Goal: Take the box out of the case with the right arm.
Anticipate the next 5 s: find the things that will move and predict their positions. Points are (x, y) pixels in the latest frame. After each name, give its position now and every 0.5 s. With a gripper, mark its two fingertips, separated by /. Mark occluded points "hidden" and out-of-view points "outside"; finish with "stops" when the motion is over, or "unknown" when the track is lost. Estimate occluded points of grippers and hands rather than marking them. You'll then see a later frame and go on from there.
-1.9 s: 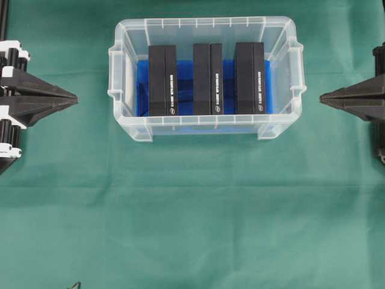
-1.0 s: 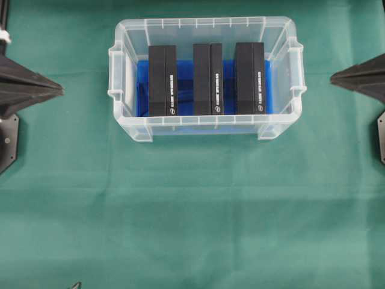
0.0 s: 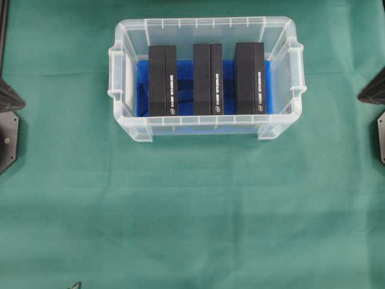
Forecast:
robot's left gripper: (23, 114)/(22, 118) (3, 119)/(3, 123) (3, 119)/(3, 123) (3, 119)/(3, 123) (3, 119)/(3, 123) (3, 119)/(3, 124) (3, 119)/(3, 123) (3, 120)/(3, 124) (3, 119)/(3, 123) outside outside
robot's right gripper: (363, 103)/(363, 101) outside outside outside outside (383, 46)/outside (363, 45)/outside (363, 48)/outside (363, 50)/outside (325, 47)/(373, 50) (237, 43)/(285, 44)

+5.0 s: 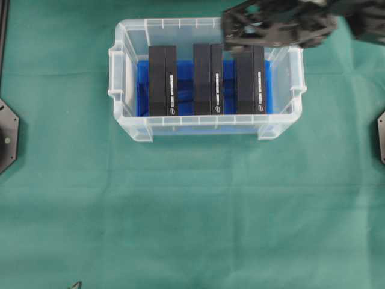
robot's right gripper: (235, 43)/(283, 44) (189, 49)/(237, 48) (184, 51)/(232, 49) (183, 51)/(231, 50) (183, 52)/(231, 50) (184, 52)/(231, 50) (183, 53)/(230, 51) (186, 60)/(232, 57) (186, 67)/(229, 65) (189, 78)/(229, 77) (188, 84)/(227, 84)

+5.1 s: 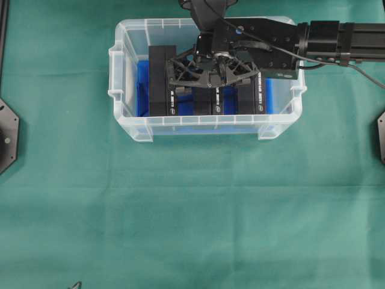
black rectangular box: (208, 81) (209, 81) (208, 80) (212, 67) (218, 51) (220, 47) stops
robot's right gripper: (187, 84)/(227, 84) (195, 89)/(224, 90) (193, 87)/(222, 88) (194, 68)/(226, 68) (198, 35)/(236, 36) (198, 29)/(237, 31) stops

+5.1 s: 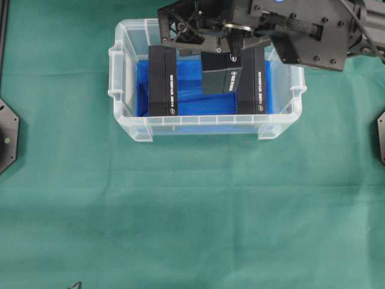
black rectangular box: (221, 47) (220, 71) (221, 133) (225, 157) (227, 177) (221, 186) (217, 193) stops
robot's right gripper: (197, 30)/(237, 32) (197, 55)/(237, 58) (203, 133)/(244, 137) (212, 171)/(253, 175) (213, 175)/(254, 178) (201, 182)/(237, 184) (204, 189)/(234, 192) (198, 189)/(240, 193) (199, 188)/(241, 192) (201, 177)/(250, 180) (197, 168)/(251, 171)

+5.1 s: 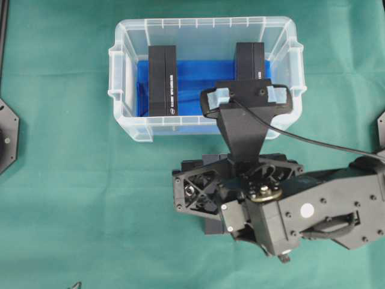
robot's right gripper: (198, 168)/(252, 171) (225, 166)/(280, 170) (279, 154)/(333, 156) (336, 140)/outside (336, 89)/outside (330, 43)/(379, 42) (328, 47)/(377, 47) (283, 48)/(331, 47) (186, 43)/(235, 41) (129, 66)/(176, 61) (129, 74)/(176, 70)

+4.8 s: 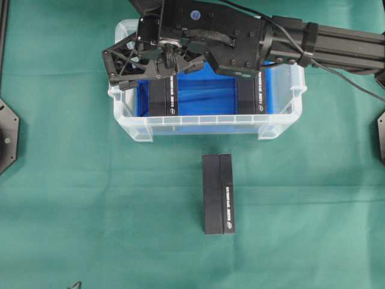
robot's right gripper: (129, 75)/(175, 69) (130, 74)/(177, 70) (132, 75)/(179, 73) (132, 74)/(180, 73) (132, 73)/(180, 73) (132, 74)/(180, 74) (132, 72)/(180, 72) (132, 72)/(180, 72) (133, 68)/(181, 67) (140, 77)/(184, 77) (143, 84)/(185, 86)

